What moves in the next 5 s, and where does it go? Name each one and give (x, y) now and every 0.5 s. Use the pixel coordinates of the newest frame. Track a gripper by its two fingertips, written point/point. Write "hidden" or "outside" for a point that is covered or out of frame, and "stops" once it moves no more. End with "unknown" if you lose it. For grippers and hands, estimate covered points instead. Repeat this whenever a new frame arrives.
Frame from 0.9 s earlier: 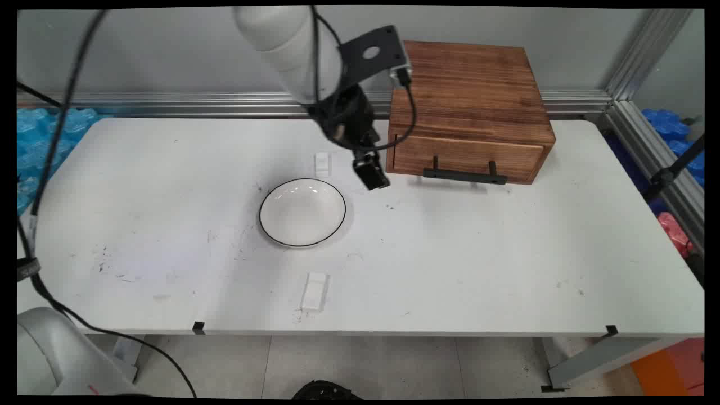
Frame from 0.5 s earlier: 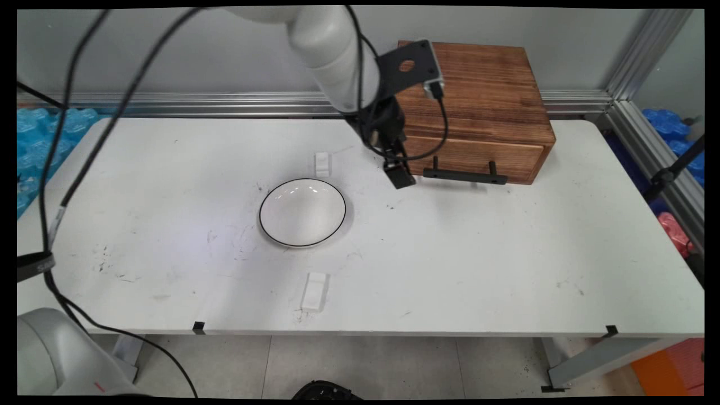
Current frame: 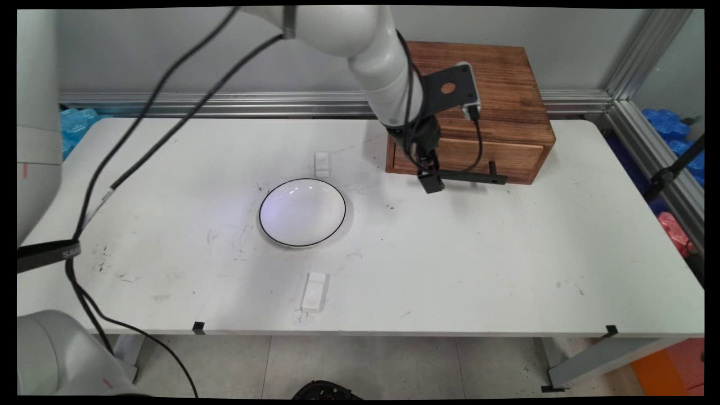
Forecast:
wooden drawer with black handle: (465, 128) (465, 128) (465, 128) (465, 128) (465, 129) (465, 134) (466, 142) (467, 151) (468, 159) (469, 167) (470, 174)
robot gripper: (424, 163)/(433, 191) (441, 167)/(447, 200) (449, 171)/(454, 207) (452, 173)/(454, 212) (453, 176)/(455, 216) (455, 184)/(458, 225) (456, 194)/(460, 238) (457, 206)/(462, 251) (458, 218)/(463, 265) (458, 227)/(463, 277) (458, 237)/(464, 289)

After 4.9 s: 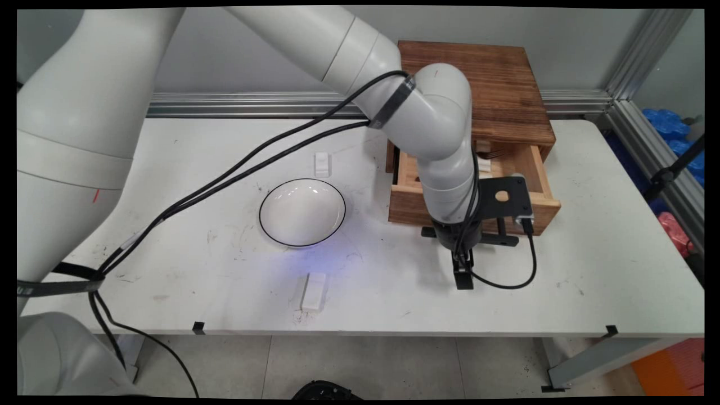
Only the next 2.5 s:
wooden drawer with black handle: (470, 172) (471, 180) (472, 187) (473, 195) (474, 202) (474, 209)
metal fork: (465, 153) (466, 160) (466, 167) (467, 174) (469, 180) (470, 185)
robot gripper: (458, 234)/(464, 286) (458, 245)/(464, 298) (459, 256)/(464, 310) (460, 266)/(465, 323) (460, 276)/(466, 335) (461, 284)/(466, 345)

